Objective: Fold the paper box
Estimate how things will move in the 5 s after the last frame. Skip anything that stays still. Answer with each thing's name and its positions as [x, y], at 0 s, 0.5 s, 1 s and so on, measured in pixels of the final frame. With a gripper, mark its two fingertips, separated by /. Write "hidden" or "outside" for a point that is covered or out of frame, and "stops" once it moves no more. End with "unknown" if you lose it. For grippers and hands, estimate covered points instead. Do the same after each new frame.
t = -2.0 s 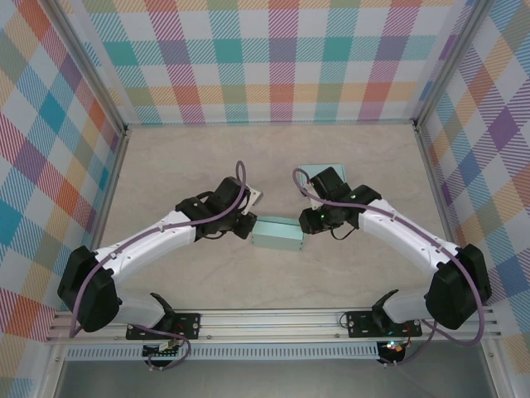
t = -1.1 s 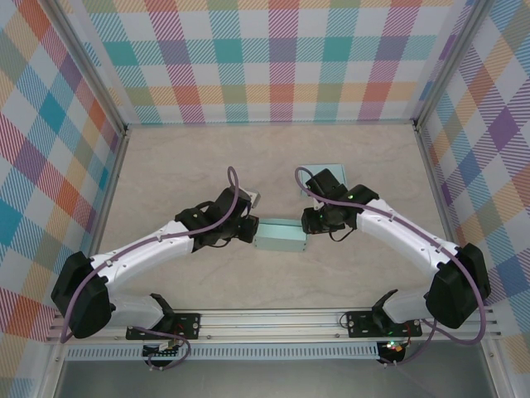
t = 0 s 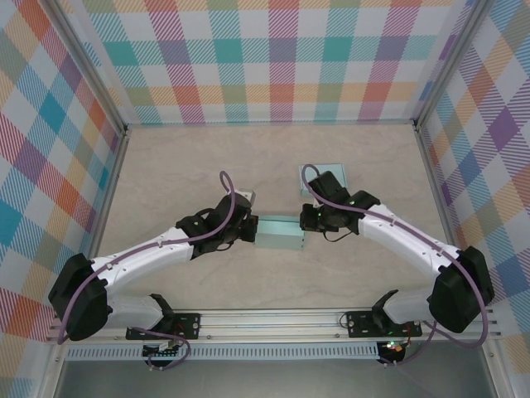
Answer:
robot's left gripper: [254, 222]/[254, 222] [254, 222]/[255, 222] [253, 222]/[253, 222] [252, 224]/[252, 224] [243, 228]/[259, 231] [231, 219]/[258, 218] [239, 226]/[258, 223] [242, 229]/[257, 224] [244, 228]/[259, 224] [246, 229]/[259, 225] [251, 229]/[254, 228]
robot's right gripper: [302, 223]/[305, 223] [303, 223]/[305, 223] [303, 221]/[304, 221] [303, 222]/[303, 222] [304, 224]/[304, 224] [305, 226]/[305, 226] [303, 227]/[304, 227] [300, 230]/[311, 228] [290, 219]/[315, 218] [294, 225]/[314, 228] [296, 227]/[306, 229]

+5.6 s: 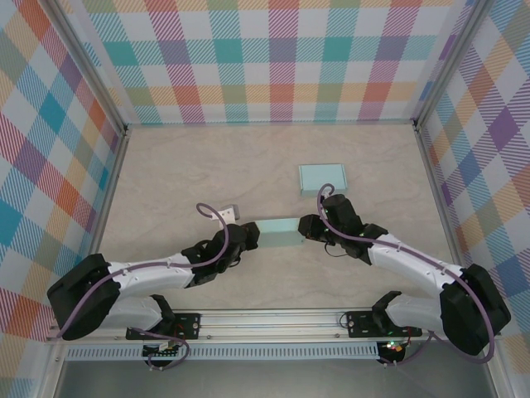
light blue paper box: [278, 232] [278, 232] [278, 232] [279, 231] [280, 231] [273, 218] [266, 201] [262, 187] stops
robot's left gripper: [250, 226]/[253, 225] [238, 223]/[252, 224] [259, 210]/[270, 230] [277, 210]/[280, 233] [276, 220]/[276, 236] [267, 210]/[268, 221] [260, 182]/[261, 192] [256, 183]/[257, 203] [248, 183]/[255, 212] [182, 179]/[214, 190] [146, 213]/[178, 206]
robot's right gripper: [301, 225]/[306, 226] [303, 225]/[305, 225] [302, 227]/[313, 229] [302, 221]/[328, 226] [312, 222]/[340, 228] [321, 219]/[350, 226] [327, 220]/[357, 227] [329, 220]/[358, 228] [330, 214]/[360, 221] [341, 201]/[374, 205] [357, 197]/[390, 201]

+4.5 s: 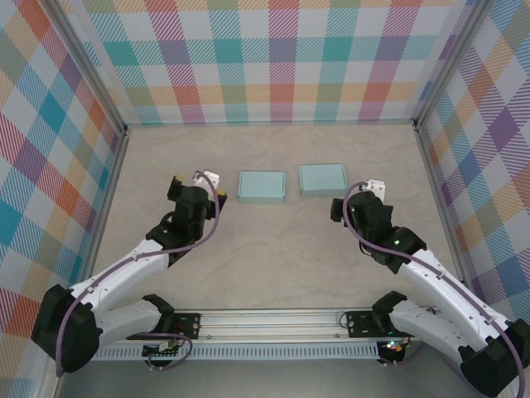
robot's left gripper: [183, 179]/[215, 190] [146, 212]/[178, 206] [157, 214]/[188, 211] [171, 205]/[200, 206] [173, 199]/[202, 200] [172, 197]/[201, 197] [170, 199]/[198, 199] [171, 194]/[198, 194] stops
robot's right gripper: [341, 201]/[374, 206] [357, 197]/[389, 201] [362, 194]/[394, 200] [362, 195]/[394, 201] [362, 196]/[393, 201] [360, 198]/[390, 203] [358, 198]/[388, 203] [353, 195]/[383, 196] [348, 195]/[377, 194] [354, 188]/[381, 189] [352, 189]/[380, 190]

